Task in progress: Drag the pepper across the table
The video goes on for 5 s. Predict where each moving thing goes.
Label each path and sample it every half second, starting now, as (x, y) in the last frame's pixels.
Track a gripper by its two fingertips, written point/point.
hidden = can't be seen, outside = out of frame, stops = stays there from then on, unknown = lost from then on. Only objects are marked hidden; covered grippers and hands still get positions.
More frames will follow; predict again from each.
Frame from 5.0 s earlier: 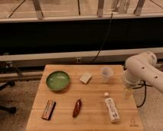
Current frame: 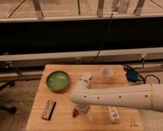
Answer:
robot's right gripper: (90, 120)/(74, 107) (87, 122)/(71, 111) (86, 124)/(69, 114) (85, 127)/(69, 117) (81, 128)/(72, 123) (77, 127)/(76, 127) (79, 128)/(71, 123) (82, 121)/(65, 112) (83, 114)/(67, 105) (83, 111)/(68, 103) (83, 108)/(71, 102)

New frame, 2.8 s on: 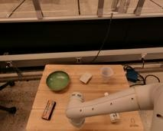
dark red pepper: hidden hidden (77, 108) (77, 108) (77, 108) (76, 108) (79, 110) (80, 111) (82, 112) (85, 113) (88, 112)
robot's right gripper: (78, 129)/(74, 126) (81, 124)/(67, 117) (83, 116)/(66, 107) (83, 112)/(67, 104) (84, 109)/(69, 101) (80, 107)/(73, 104) (80, 107)/(79, 107) (81, 109)/(80, 108) (83, 110)/(82, 109) (87, 110)/(86, 110) (91, 109)/(89, 109)

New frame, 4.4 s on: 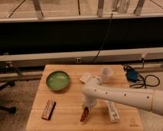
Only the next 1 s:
dark red pepper: (85, 113) (87, 113) (92, 112)
robot's right gripper: (87, 110)/(85, 109) (90, 109)/(89, 109) (94, 109)/(92, 108)

